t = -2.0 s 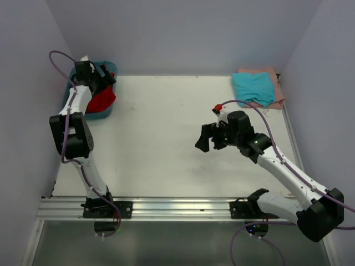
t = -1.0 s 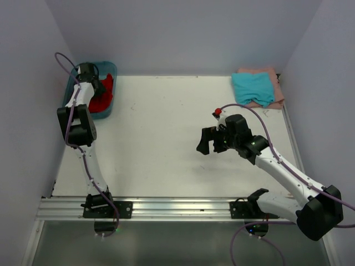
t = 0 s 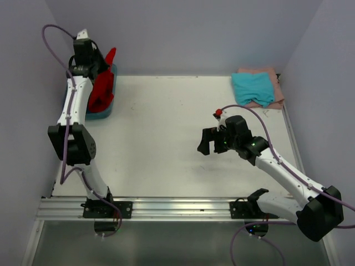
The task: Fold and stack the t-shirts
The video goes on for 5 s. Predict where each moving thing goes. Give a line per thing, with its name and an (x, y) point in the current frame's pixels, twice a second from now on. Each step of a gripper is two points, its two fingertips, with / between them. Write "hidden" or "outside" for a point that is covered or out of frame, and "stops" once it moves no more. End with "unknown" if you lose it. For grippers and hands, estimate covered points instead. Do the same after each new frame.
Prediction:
red t-shirt: (101, 86) (160, 78) (154, 145) (150, 138) (161, 140) stops
robot's left gripper: (106, 65)/(106, 65) (133, 43)/(133, 43) (145, 106)/(145, 106) (175, 123)/(175, 123) (181, 120)/(194, 125) (145, 156)/(160, 151) (147, 153)/(160, 146) (147, 151)/(159, 144) (147, 156)/(159, 149) (147, 158)/(159, 151) (149, 155)/(159, 148)
robot's right gripper: (198, 149)/(214, 144) (211, 141)/(229, 141) (220, 138)/(239, 141) (219, 136)/(238, 140) (217, 136)/(236, 139) (213, 138)/(231, 140) stops

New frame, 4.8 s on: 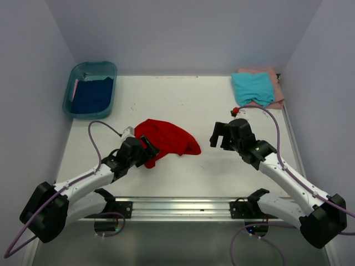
red t-shirt: (164, 141) (164, 141) (164, 141) (164, 141) (163, 142) (161, 143) (159, 145) (159, 143) (156, 144) stops
robot's left gripper: (148, 157)/(159, 150) (149, 157)/(159, 151) (153, 156)/(156, 154) (154, 152)/(154, 152) (150, 148)/(150, 148) (149, 149)/(149, 149) (149, 145)/(149, 145) (152, 93)/(152, 93) (154, 100)/(154, 100) (154, 107)/(154, 107) (152, 107)/(152, 107)
robot's right gripper: (211, 139)/(229, 141) (211, 139)/(230, 141) (212, 140)/(229, 142) (213, 142)/(225, 143) (211, 144)/(219, 144) (206, 147)/(216, 147) (186, 148)/(188, 147) (184, 143)/(187, 142) (174, 150)/(182, 147) (163, 153)/(170, 150) (159, 145)/(166, 142)

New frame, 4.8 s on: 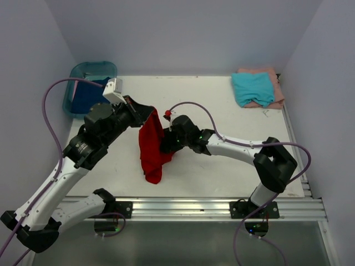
red t-shirt: (155, 146) (155, 147) (157, 147) (165, 143) (164, 140) (168, 144) (177, 147) (183, 143) (180, 121) (165, 120) (179, 115)
robot's left gripper: (152, 107)/(152, 107) (152, 110)/(152, 110) (154, 112)/(154, 112) (149, 112)/(149, 112) (122, 99)/(122, 99) (123, 98)/(123, 98) (67, 87)/(67, 87) (64, 70)/(64, 70) (136, 45)/(136, 45) (58, 112)/(58, 112) (142, 36)/(142, 36)
robot's right gripper: (161, 149)/(168, 146) (162, 144)/(167, 142) (169, 140)/(169, 140) (193, 131)/(193, 131) (231, 128)/(231, 128) (243, 108)/(243, 108) (325, 91)/(325, 91) (310, 80)/(310, 80) (243, 58)/(243, 58) (299, 103)/(299, 103) (232, 45)/(232, 45)

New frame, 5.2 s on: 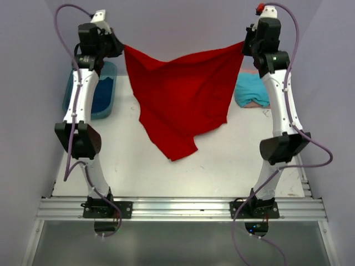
red t-shirt: (182, 93) (171, 74) (171, 108) (171, 121) (171, 130) (173, 138) (174, 142) (174, 142) (175, 141) (176, 134) (177, 126)
robot's left gripper: (125, 44)/(125, 44) (99, 53)/(99, 53) (125, 126)/(125, 126) (122, 145)/(122, 145) (120, 157)/(120, 157) (107, 157)/(124, 148) (120, 118)/(133, 112) (142, 102)/(142, 102) (145, 103)/(145, 103) (145, 97)/(145, 97) (143, 94)/(143, 94)
robot's right gripper: (246, 43)/(246, 43) (255, 59)/(255, 59) (225, 135)/(225, 135) (232, 146)/(232, 146) (236, 158)/(236, 158) (230, 153)/(252, 152) (239, 125)/(240, 125) (227, 117)/(227, 117) (224, 113)/(224, 113) (224, 106)/(224, 106) (228, 100)/(228, 100)

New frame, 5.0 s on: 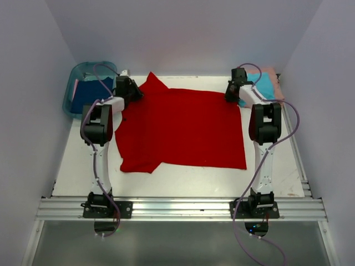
robot's left gripper: (143, 93)/(143, 93) (134, 66)/(139, 65) (119, 141)/(128, 137) (122, 157)/(129, 152) (117, 162)/(123, 156) (117, 170)/(123, 164) (126, 166)/(126, 166) (130, 158)/(130, 158) (130, 146)/(130, 146) (130, 146)/(130, 146) (127, 146)/(127, 146)
robot's right gripper: (227, 101)/(227, 101) (219, 85)/(233, 88) (216, 121)/(232, 122) (217, 130)/(232, 132) (217, 132)/(232, 134) (216, 133)/(231, 135) (216, 136)/(230, 138) (223, 139)/(239, 143) (236, 161)/(248, 168) (242, 165)/(248, 169) (244, 166)/(244, 166)

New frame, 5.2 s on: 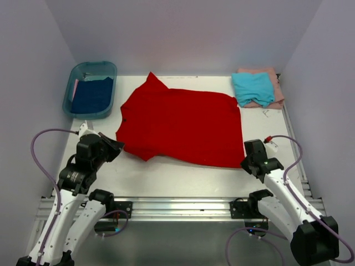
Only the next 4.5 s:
red t-shirt: (179, 124) (176, 129) (174, 132) (174, 130) (174, 127) stops
robot's left gripper: (123, 143)/(123, 143) (118, 147)/(118, 147) (117, 150)/(117, 150) (122, 135)/(122, 135) (125, 126)/(125, 126) (123, 120)/(123, 120) (124, 121)/(124, 121) (123, 120)/(123, 120) (122, 121)/(122, 121) (116, 112)/(131, 103)
robot's right gripper: (245, 165)/(245, 165) (248, 159)/(248, 159) (247, 153)/(247, 153) (241, 140)/(241, 140) (239, 135)/(239, 135) (242, 135)/(242, 135) (240, 136)/(240, 136) (239, 134)/(239, 134) (239, 133)/(239, 133) (235, 122)/(251, 131)

